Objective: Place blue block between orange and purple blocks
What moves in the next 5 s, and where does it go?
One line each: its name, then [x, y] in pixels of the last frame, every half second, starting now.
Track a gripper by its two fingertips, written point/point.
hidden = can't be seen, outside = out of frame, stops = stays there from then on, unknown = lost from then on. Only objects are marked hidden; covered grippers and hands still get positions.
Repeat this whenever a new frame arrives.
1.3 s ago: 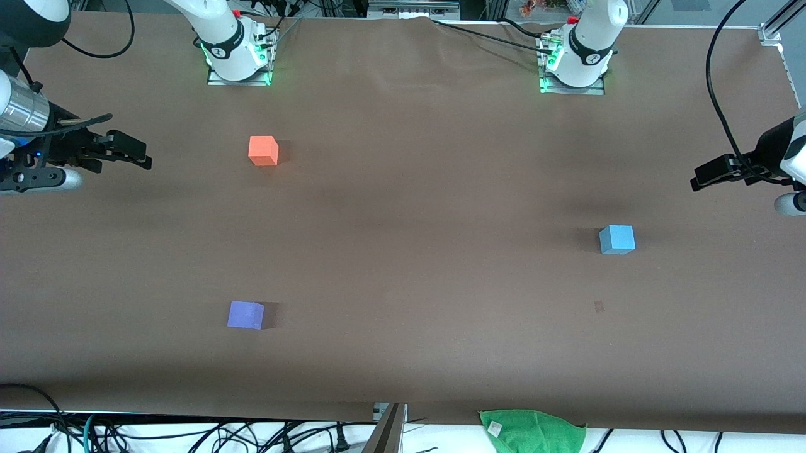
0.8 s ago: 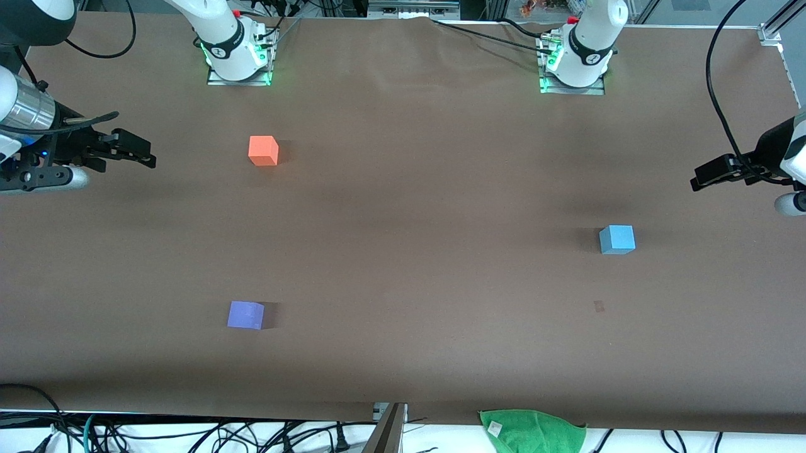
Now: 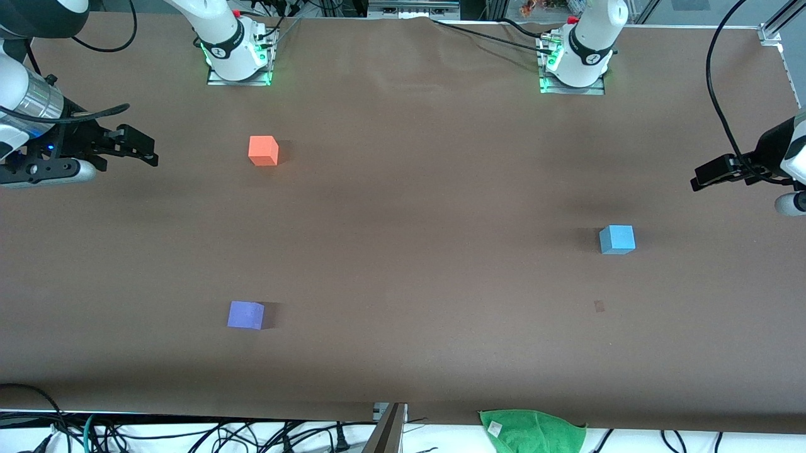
robot's left gripper: [694, 186]/[743, 179] [694, 186]/[743, 179] [694, 186]/[743, 179] [687, 190]/[734, 184] [650, 207]/[694, 203] [630, 220]/[669, 216] [607, 227]/[644, 224] [612, 233]/[647, 235] [607, 233]/[640, 234] [604, 234]/[636, 236] [609, 239]/[628, 240]

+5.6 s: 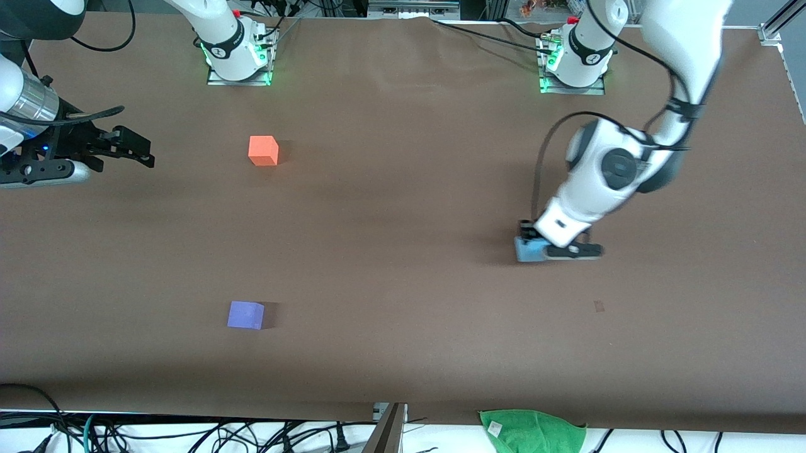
light blue block: [531, 248] hidden hidden [413, 249] [413, 249] [413, 249] [413, 249] [413, 249] [413, 249] [413, 249] hidden
robot's left gripper: [521, 241]/[539, 240] [439, 237]/[458, 236] [408, 243]/[427, 242] [397, 245]/[428, 241] [441, 258]/[480, 248] [552, 240]/[593, 226] [701, 206]/[749, 198] [691, 184]/[739, 179] stops
robot's right gripper: [104, 167]/[151, 163] [104, 167]/[151, 163] [104, 167]/[151, 163] [104, 168]/[151, 164] [137, 190]/[180, 186] [206, 212]/[246, 203] [330, 235]/[366, 231] [382, 248]/[416, 248] [394, 247]/[427, 249] stops

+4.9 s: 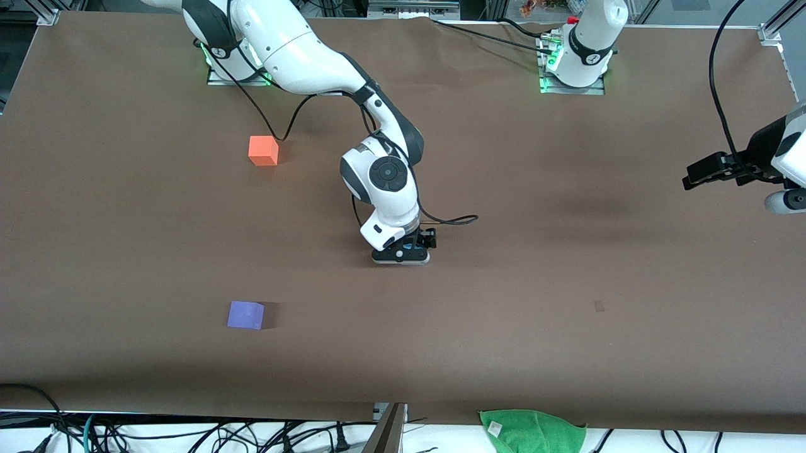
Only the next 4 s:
light blue block: hidden [392, 259] [349, 259] [292, 243] [264, 228] [257, 227] stops
robot's right gripper: [393, 250]/[423, 251] [395, 252]/[415, 254] [338, 263]/[358, 265] [278, 239]/[298, 240] [247, 224]/[266, 224] [246, 226]/[264, 226] [240, 229]/[268, 229] [224, 221]/[259, 221] [156, 182]/[199, 181]

